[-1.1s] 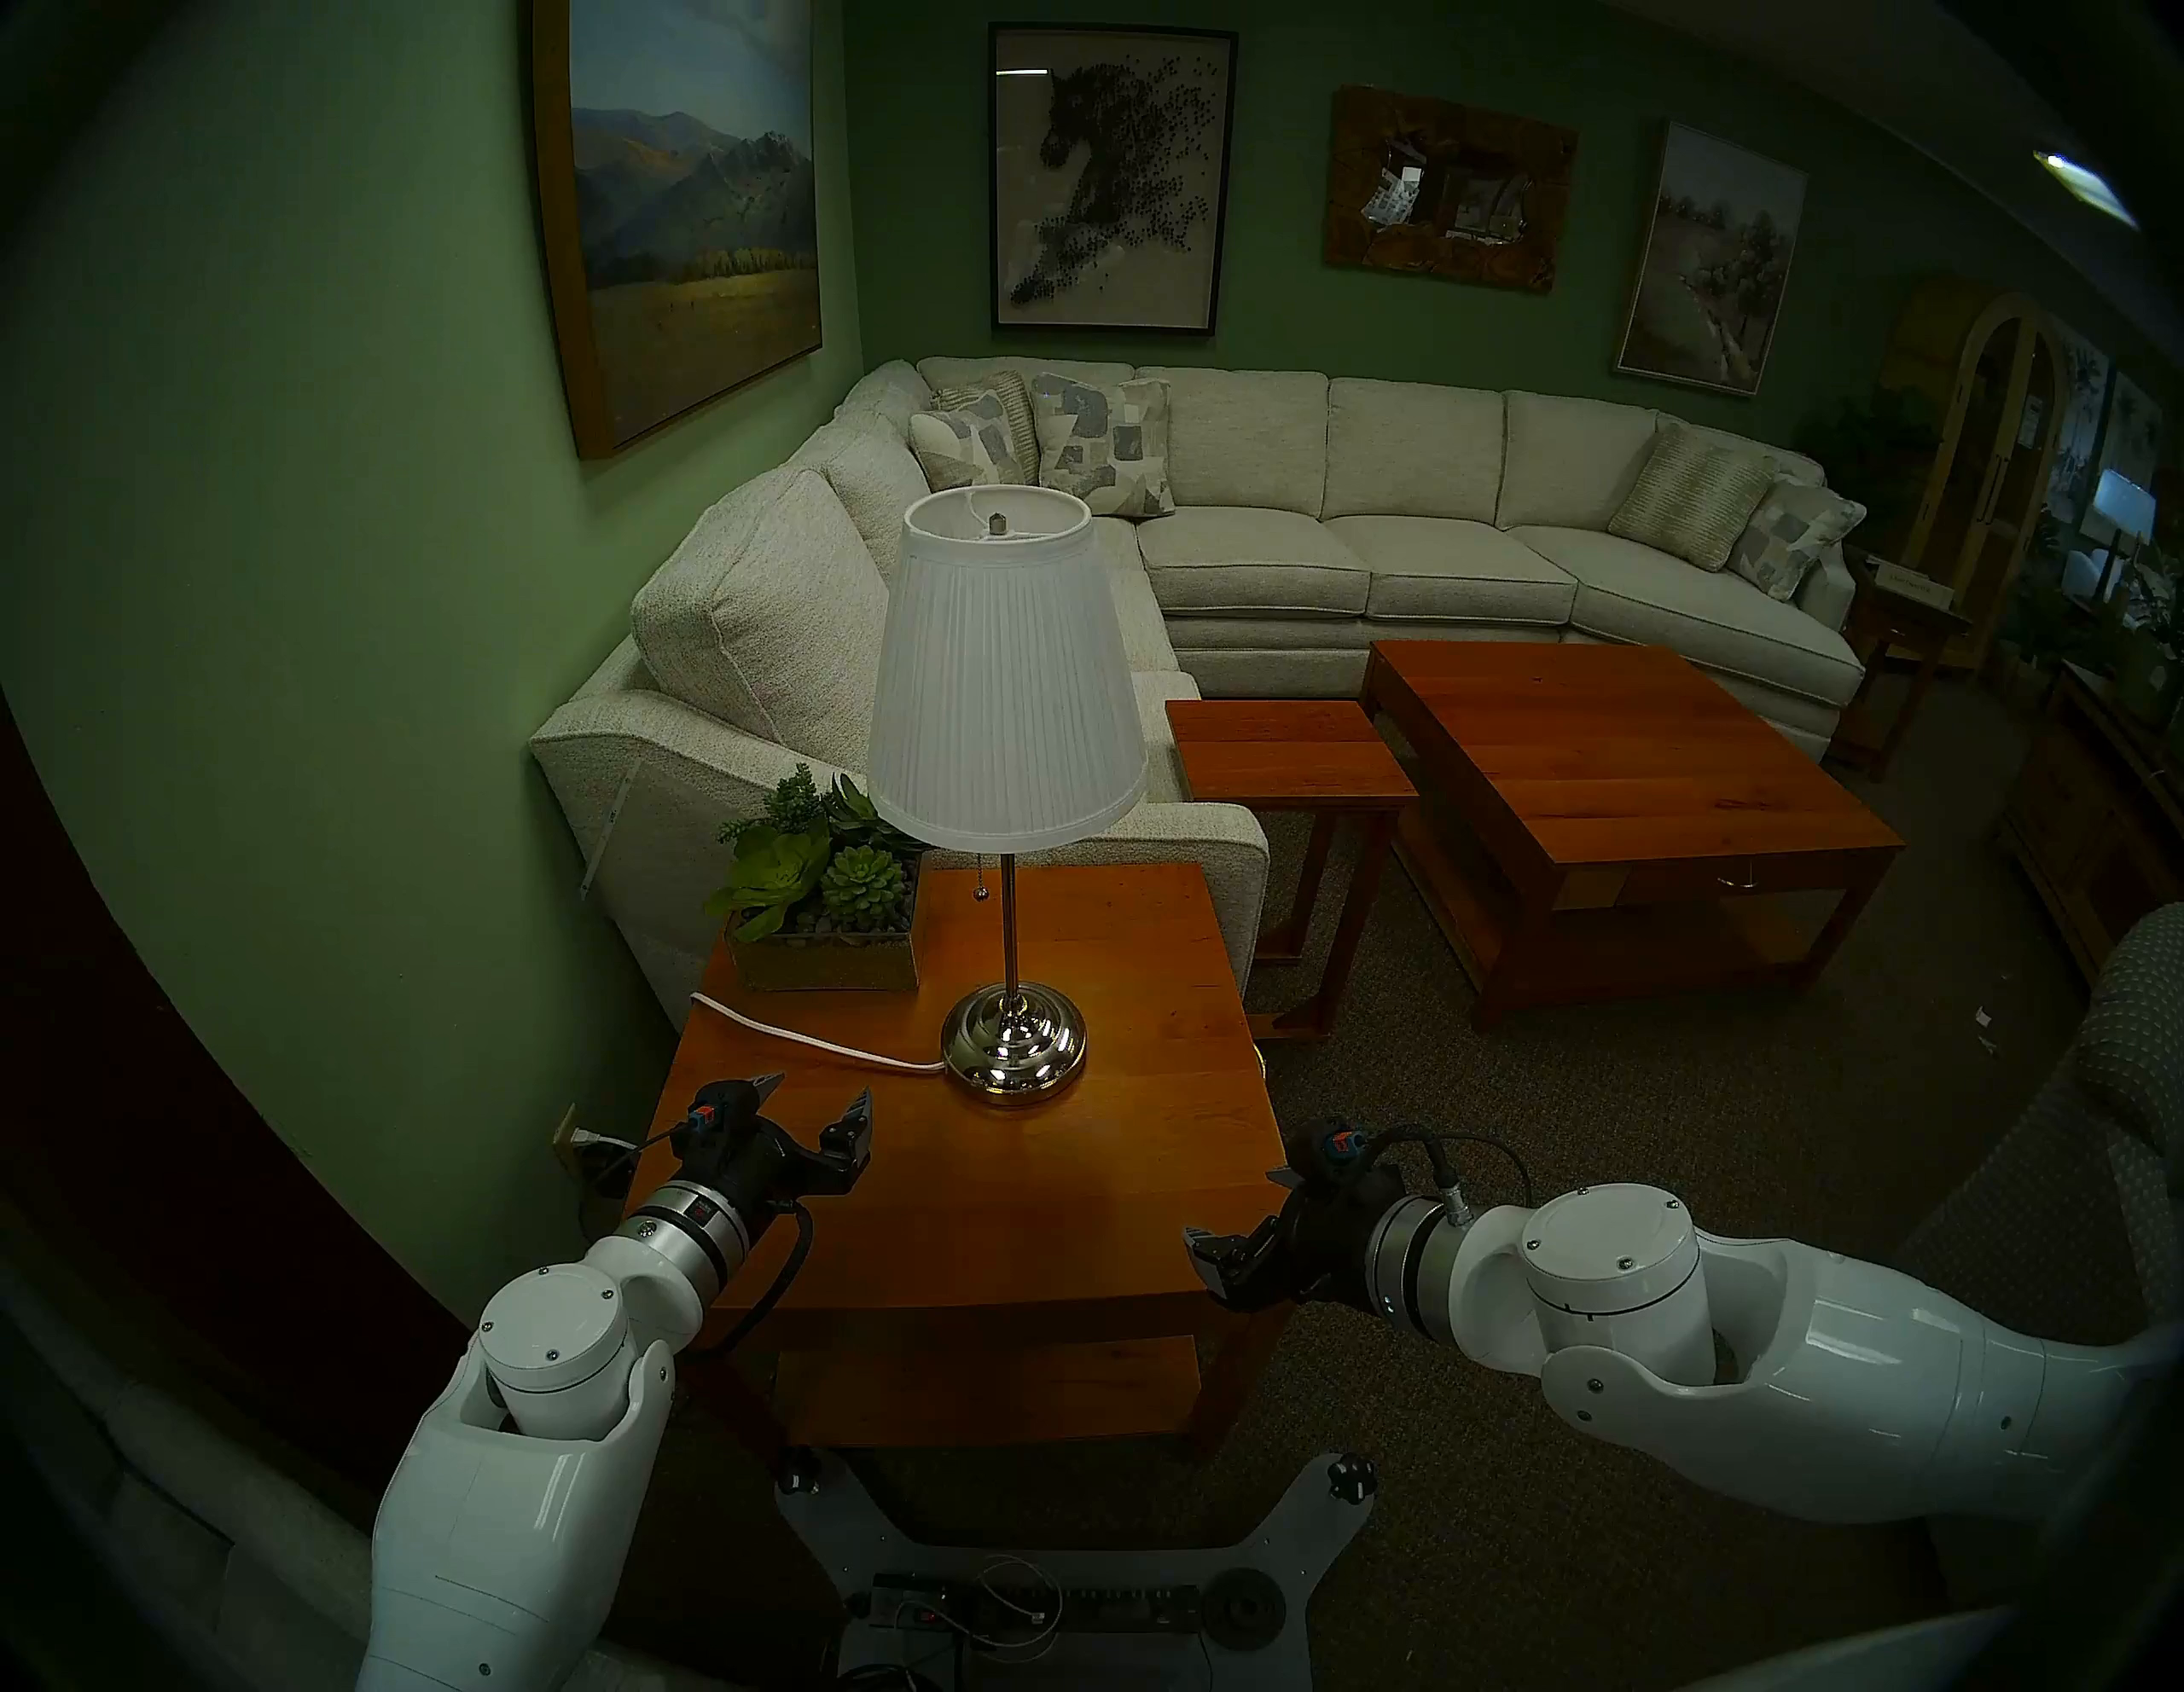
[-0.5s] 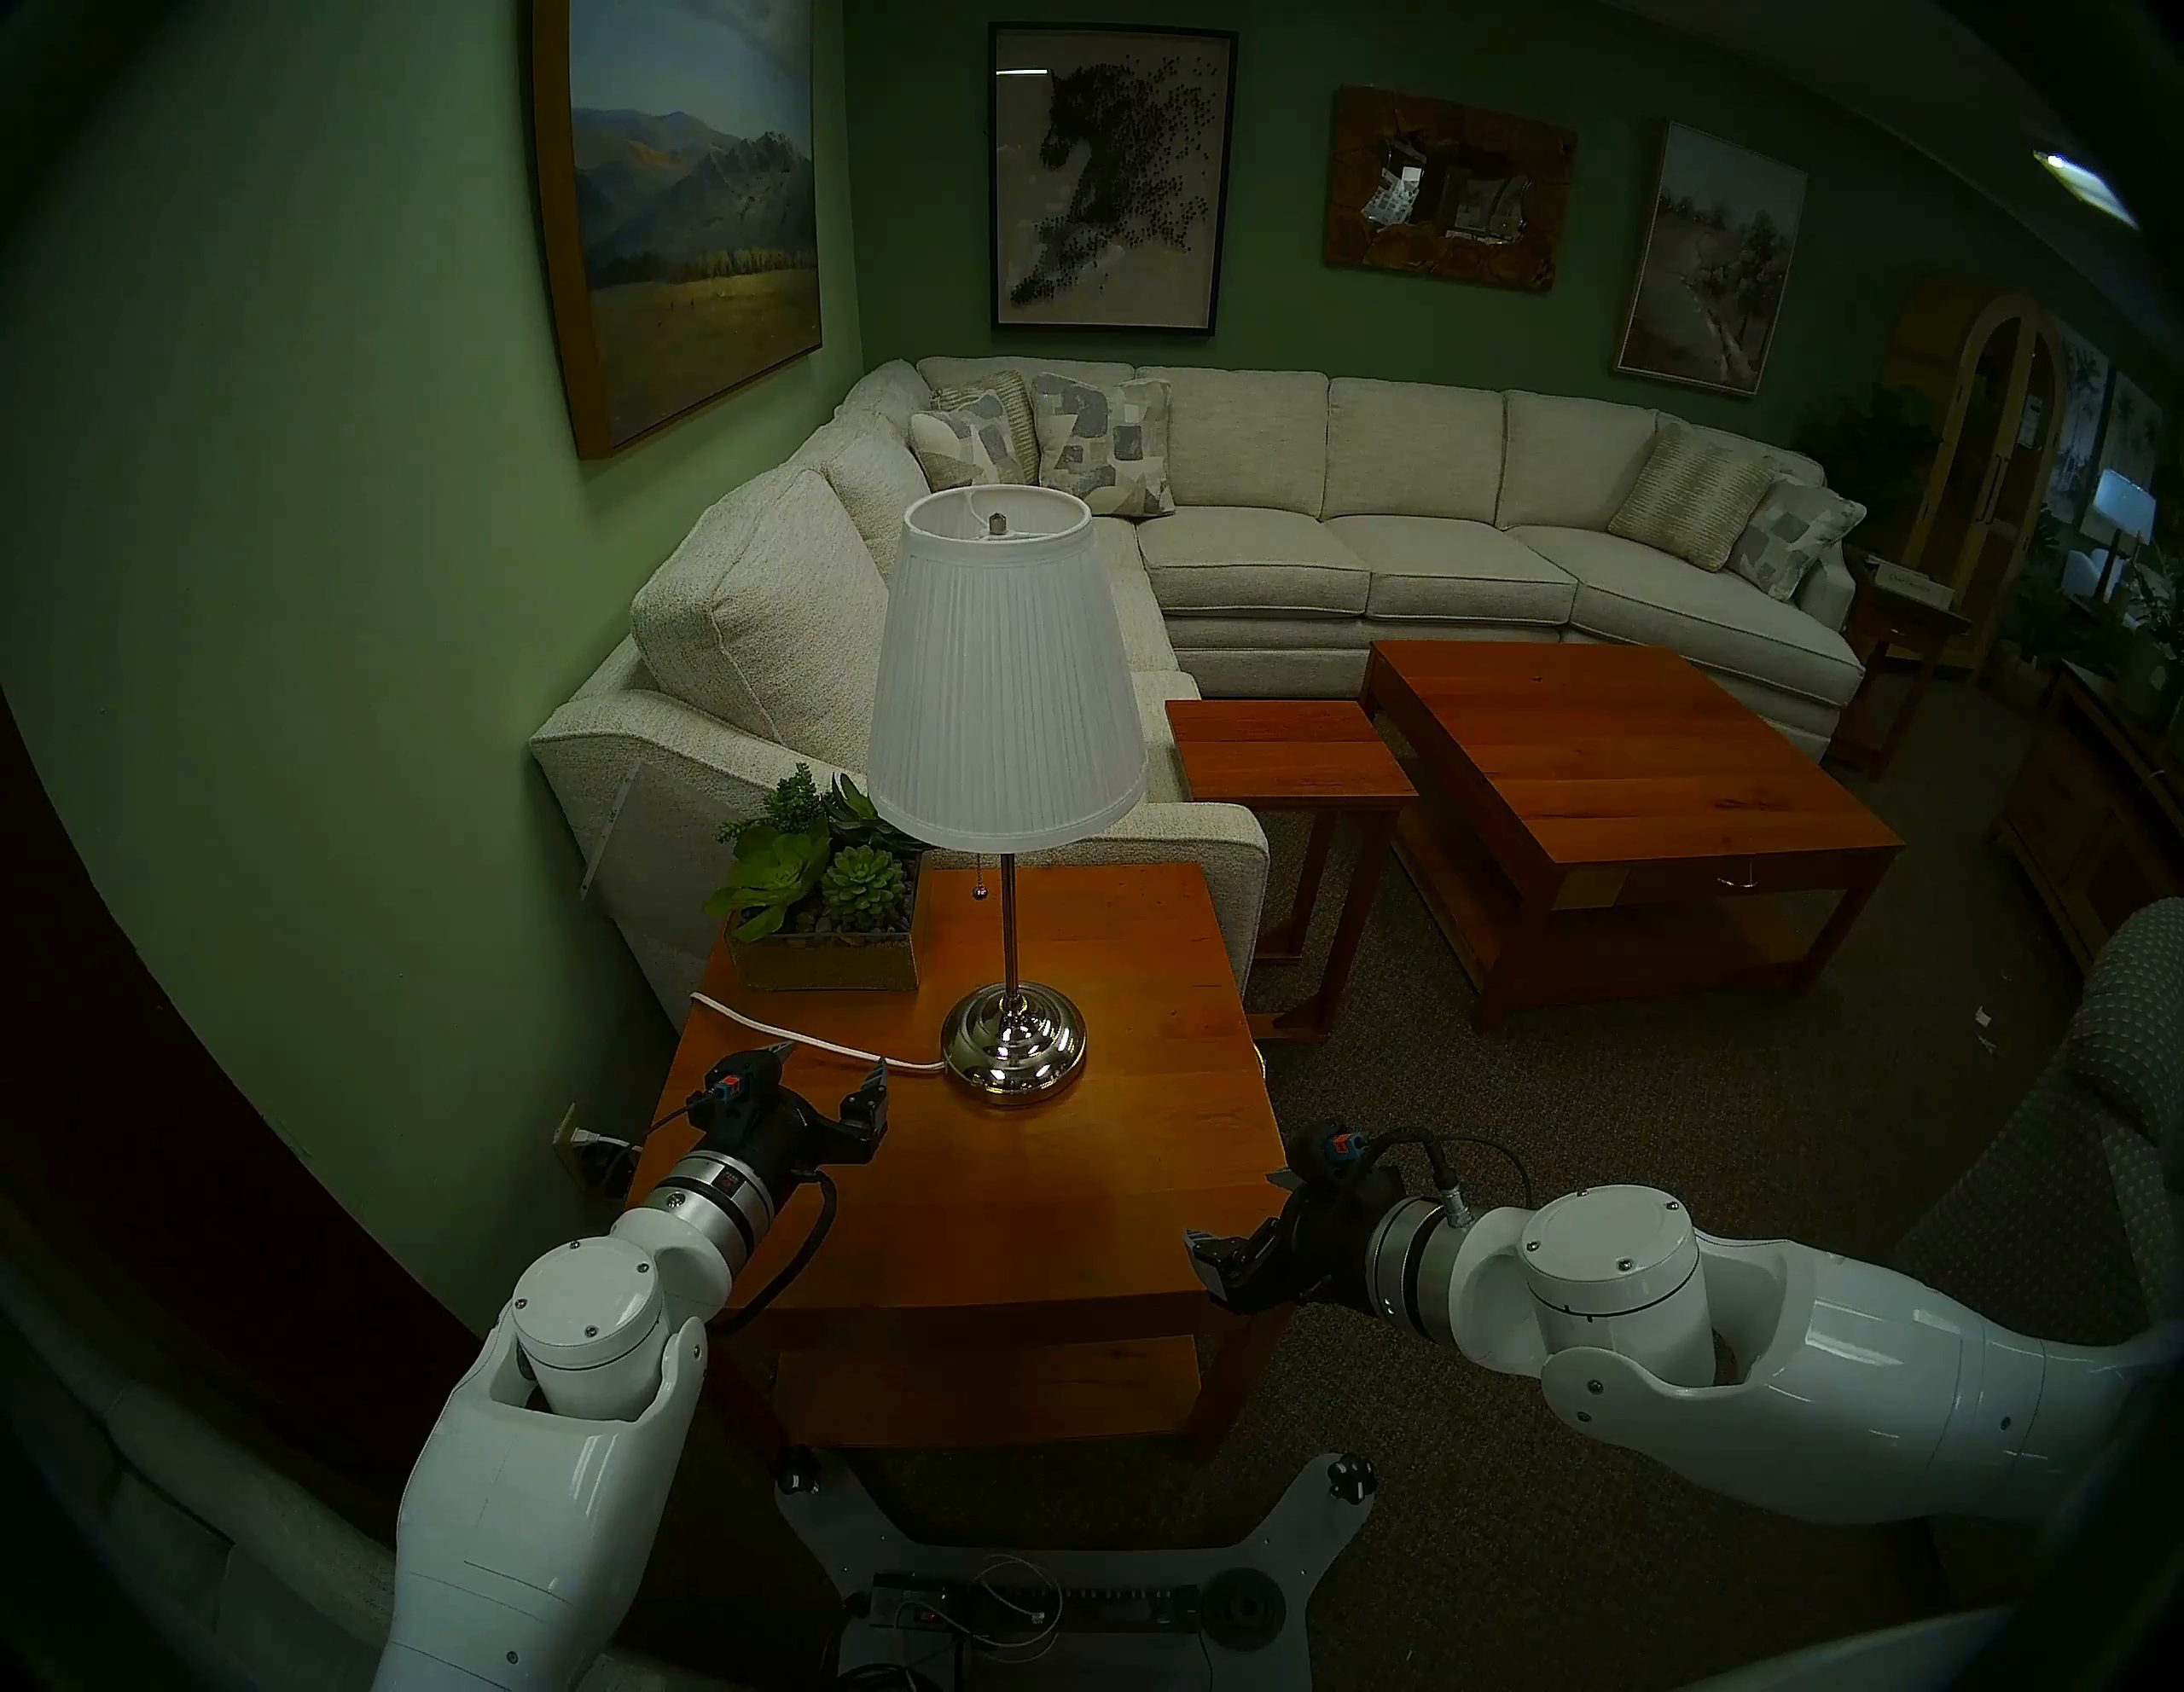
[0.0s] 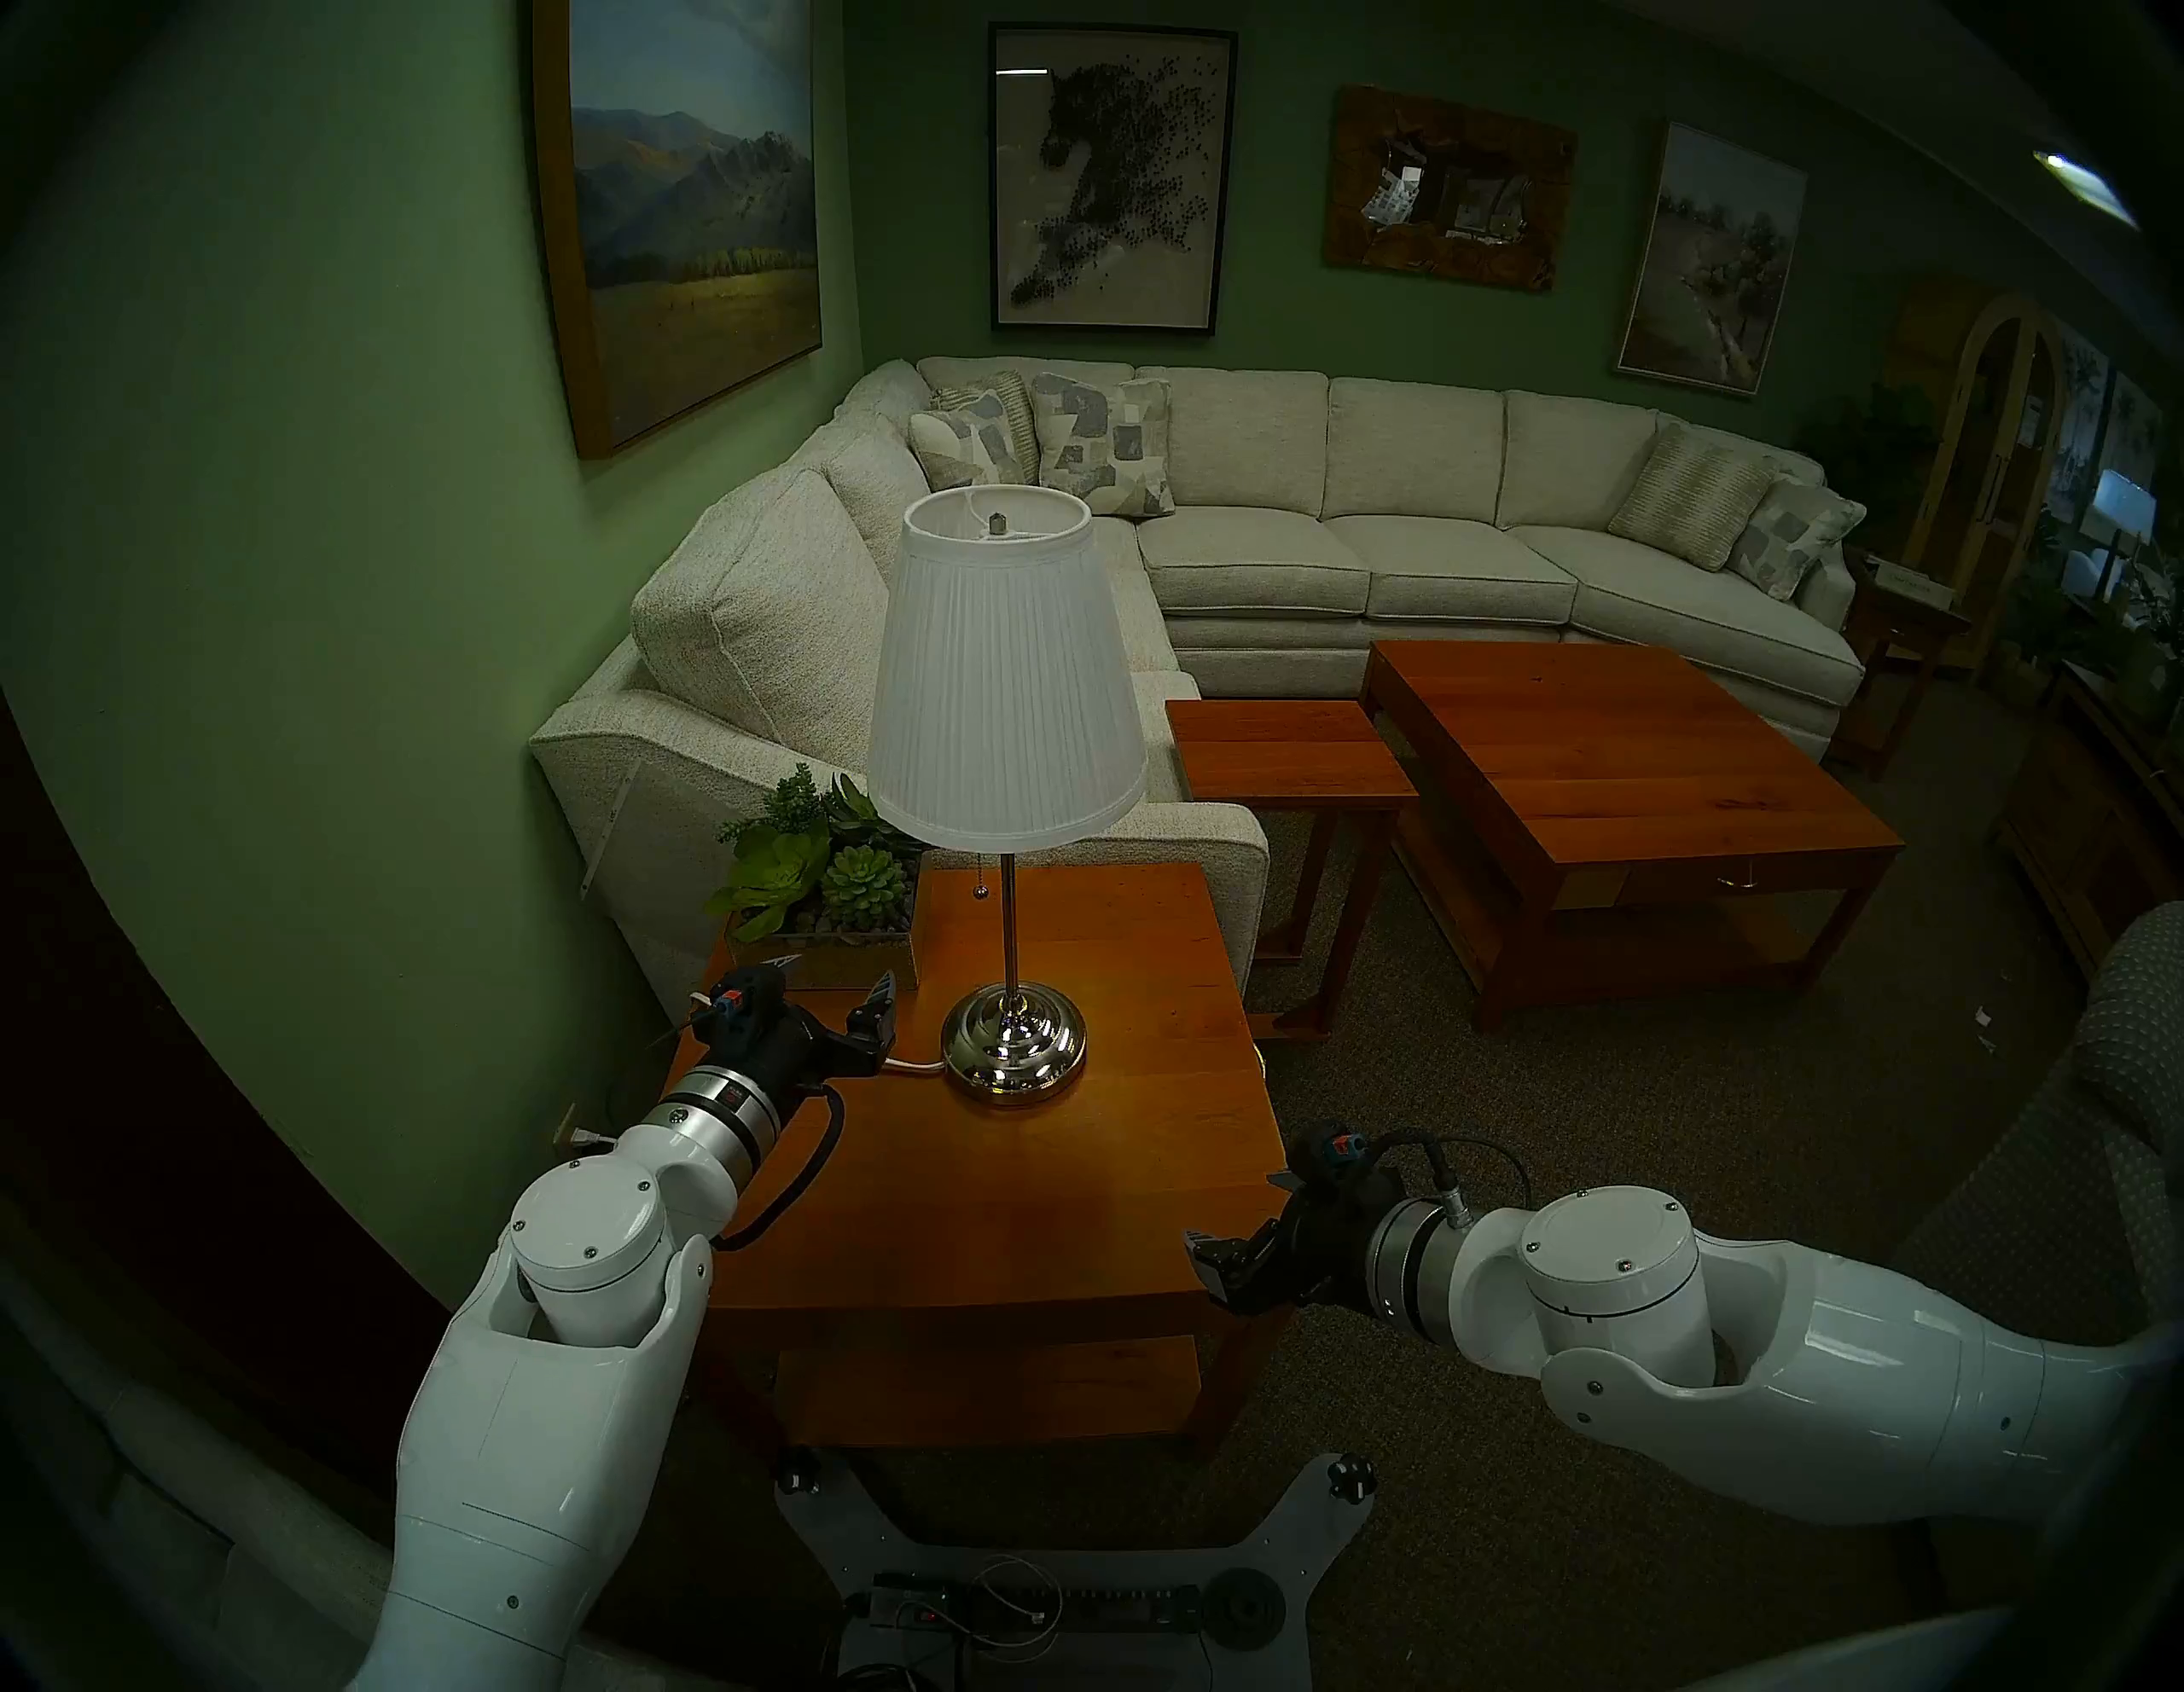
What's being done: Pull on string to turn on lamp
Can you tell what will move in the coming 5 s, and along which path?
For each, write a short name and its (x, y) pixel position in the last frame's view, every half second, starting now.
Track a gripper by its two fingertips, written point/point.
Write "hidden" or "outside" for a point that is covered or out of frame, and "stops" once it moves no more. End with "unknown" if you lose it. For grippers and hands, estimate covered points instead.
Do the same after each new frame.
robot's left gripper: (778, 980)/(867, 996) (810, 935)/(897, 950) (830, 901)/(916, 917) (849, 887)/(936, 904) (881, 882)/(968, 900) (890, 865)/(978, 882) (882, 865)/(969, 882) (896, 874)/(980, 890) (925, 852)/(971, 862) (955, 870)/(958, 871) (957, 919)/(960, 920)

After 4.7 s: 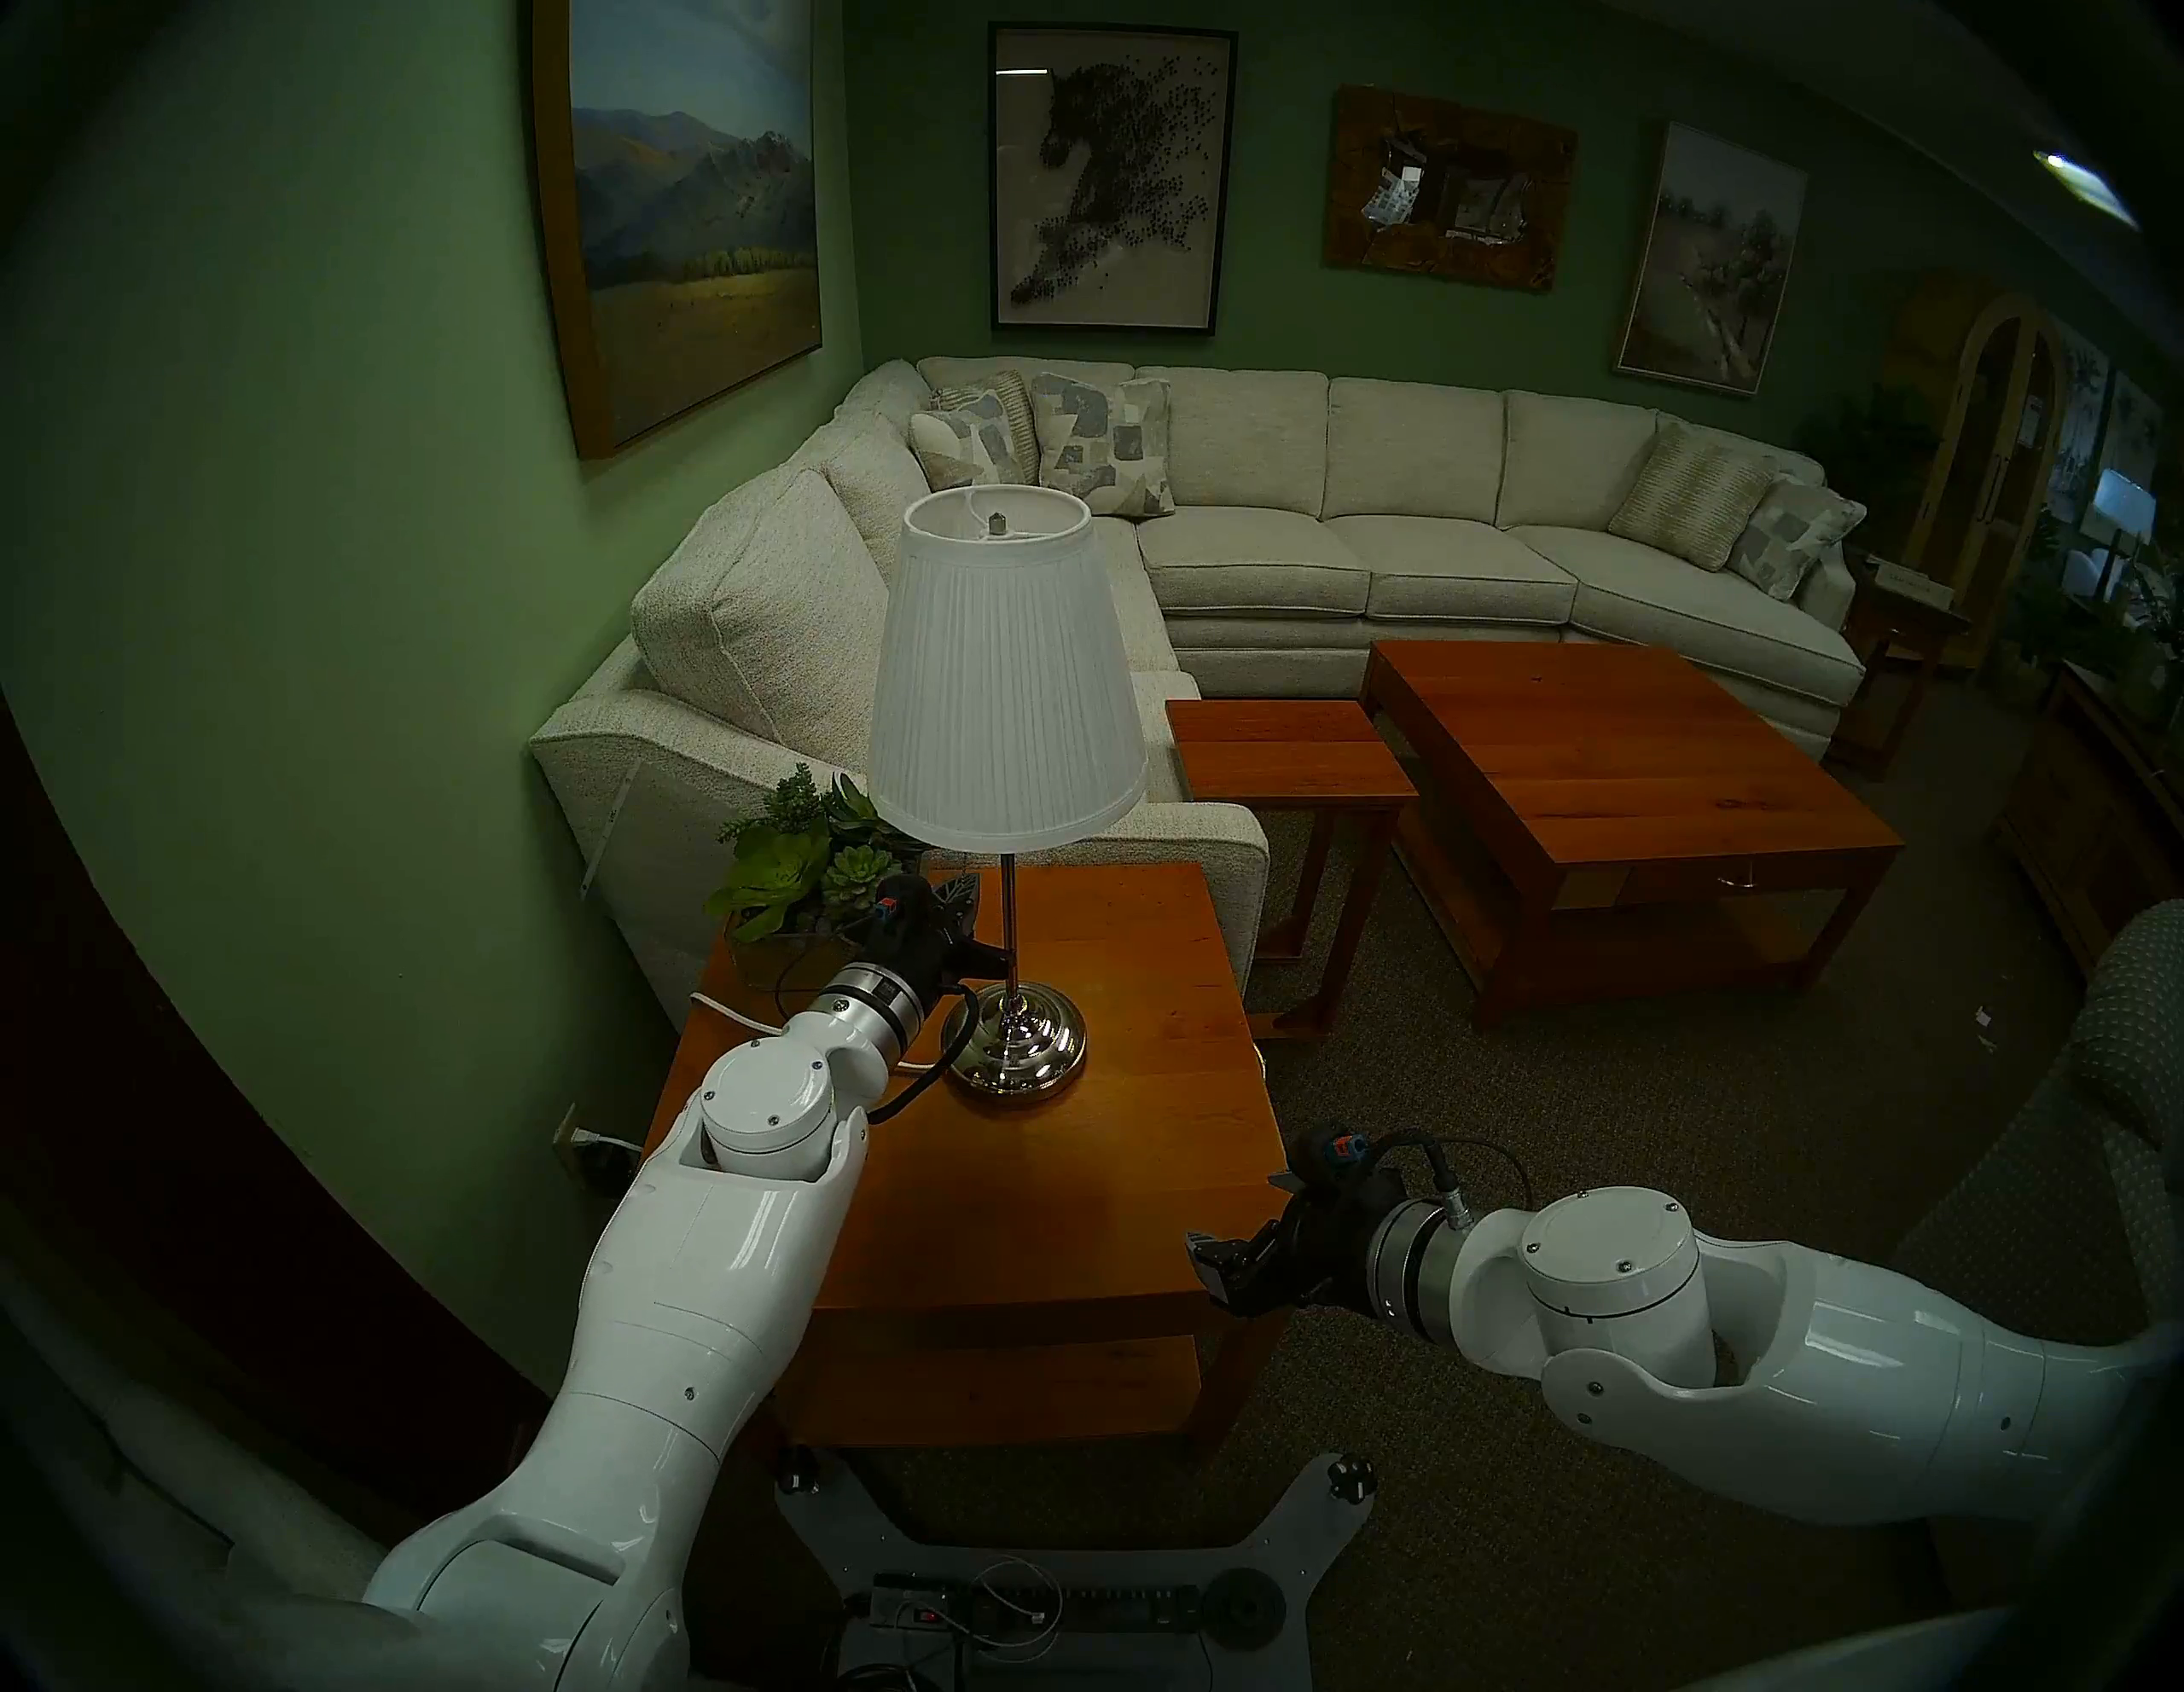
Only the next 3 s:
robot's left gripper: (955, 901)/(958, 901) (957, 921)/(961, 921) (942, 885)/(945, 886) (933, 871)/(954, 875) (869, 880)/(963, 898) (822, 956)/(918, 973) (795, 1011)/(891, 1030)

